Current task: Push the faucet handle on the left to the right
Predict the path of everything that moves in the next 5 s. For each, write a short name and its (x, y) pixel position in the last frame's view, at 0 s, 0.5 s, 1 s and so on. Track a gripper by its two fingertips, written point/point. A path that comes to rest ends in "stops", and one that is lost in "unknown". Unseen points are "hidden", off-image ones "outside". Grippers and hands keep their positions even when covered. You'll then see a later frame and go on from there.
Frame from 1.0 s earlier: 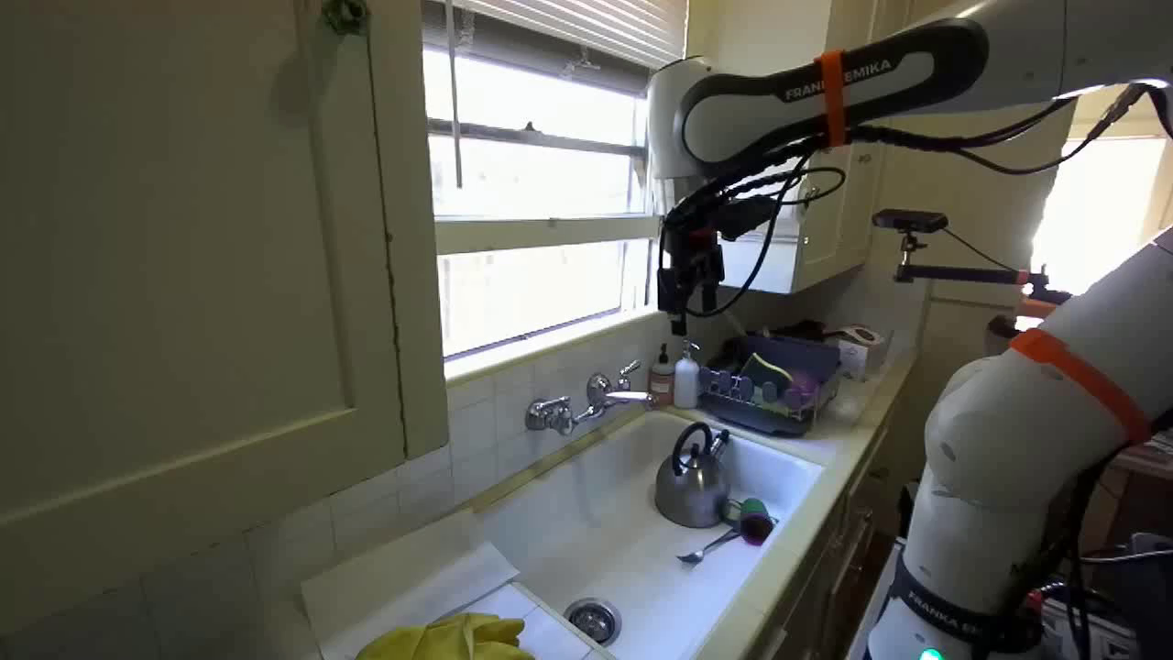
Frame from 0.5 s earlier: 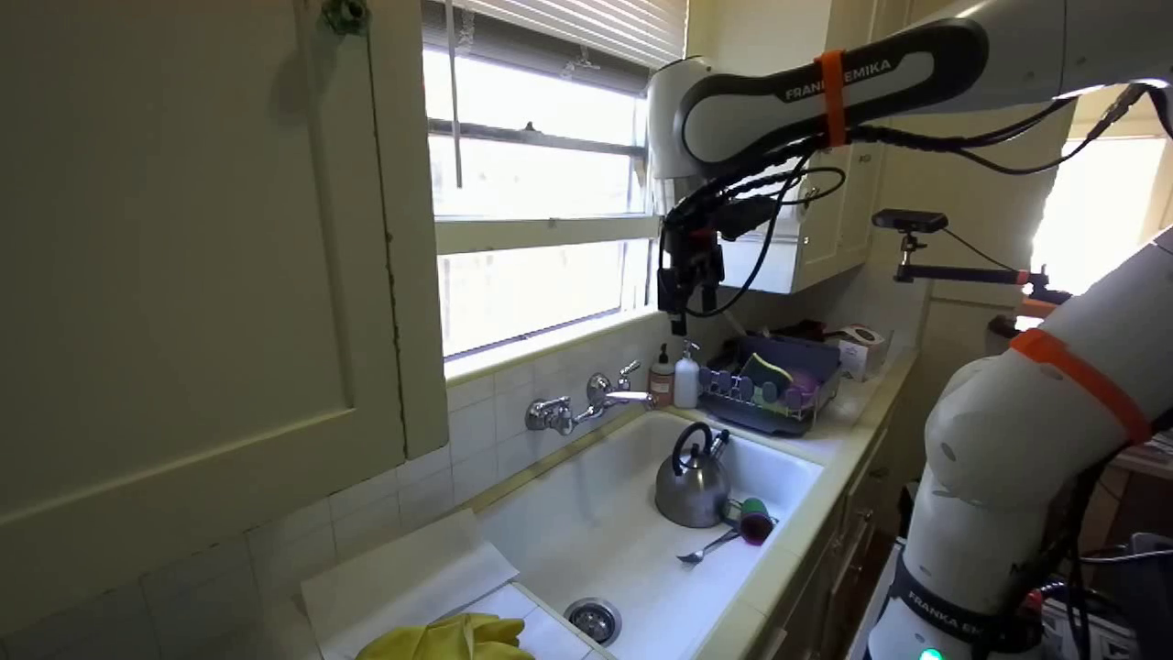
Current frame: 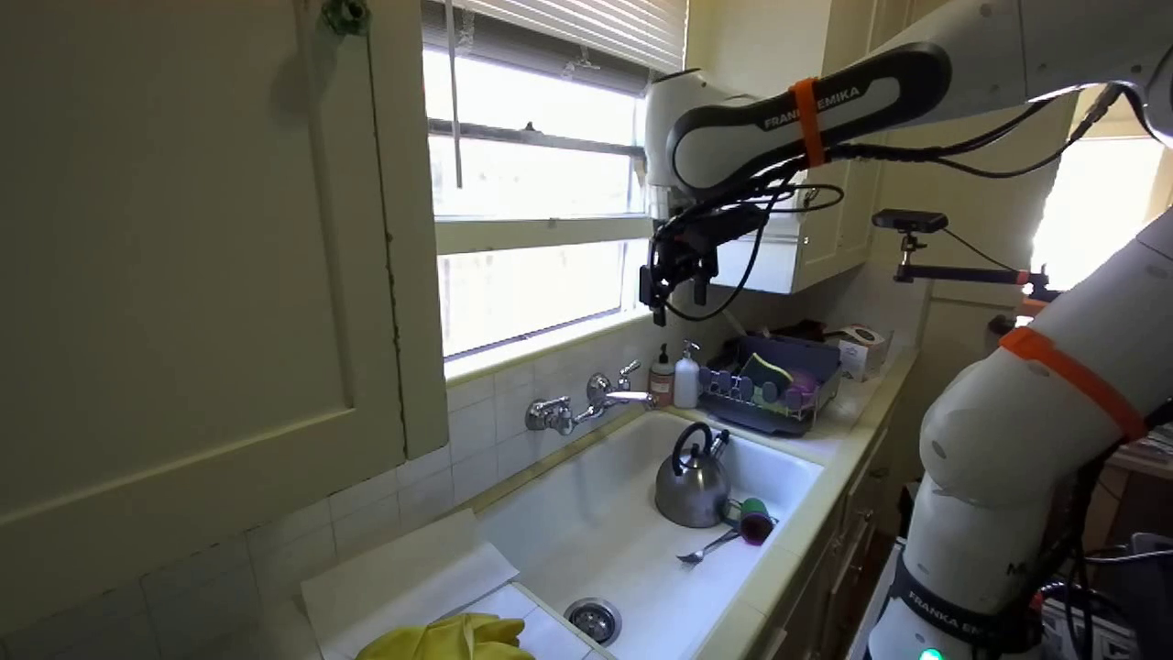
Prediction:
gripper: (699, 305)/(663, 324) (670, 330)/(631, 344) (639, 351)/(599, 360) (630, 365)/(590, 374) (627, 367)/(588, 378) (600, 383)/(562, 392) (578, 395)/(538, 402) (575, 402)/(533, 404) stops

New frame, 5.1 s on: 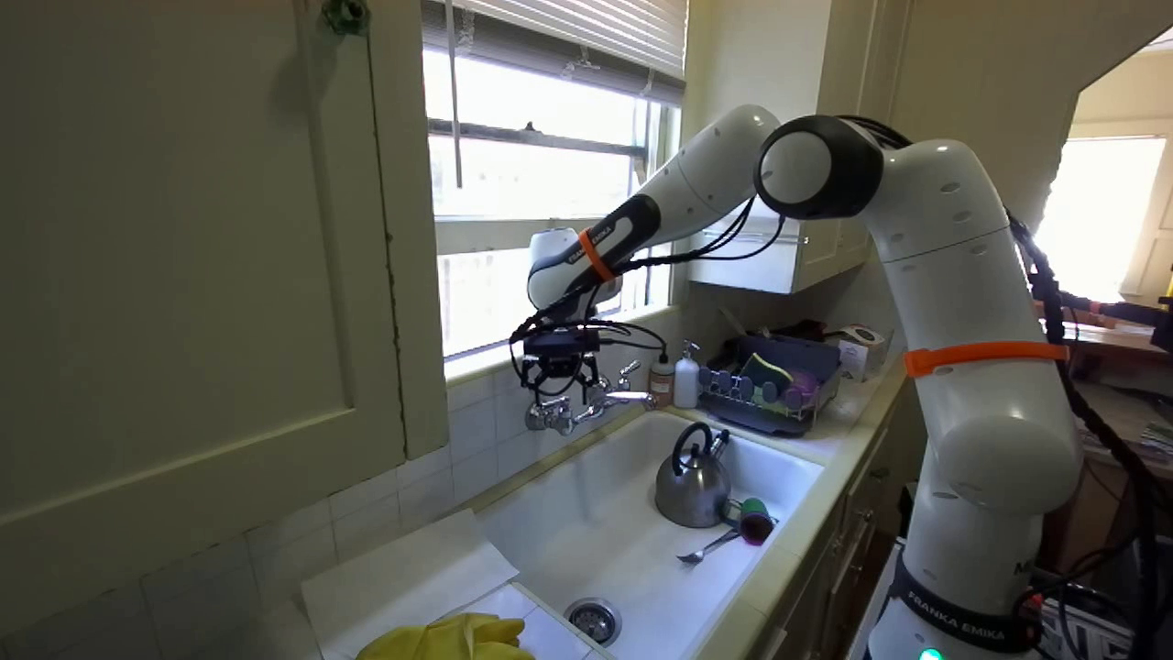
gripper: (584, 403)/(541, 405) (579, 407)/(538, 408) (581, 413)/(539, 416) (586, 415)/(543, 418) (605, 417)/(562, 422) (612, 412)/(570, 417) (609, 399)/(568, 402) (612, 383)/(572, 387) (632, 371)/(594, 377) (656, 366)/(620, 374) (668, 364)/(636, 374)

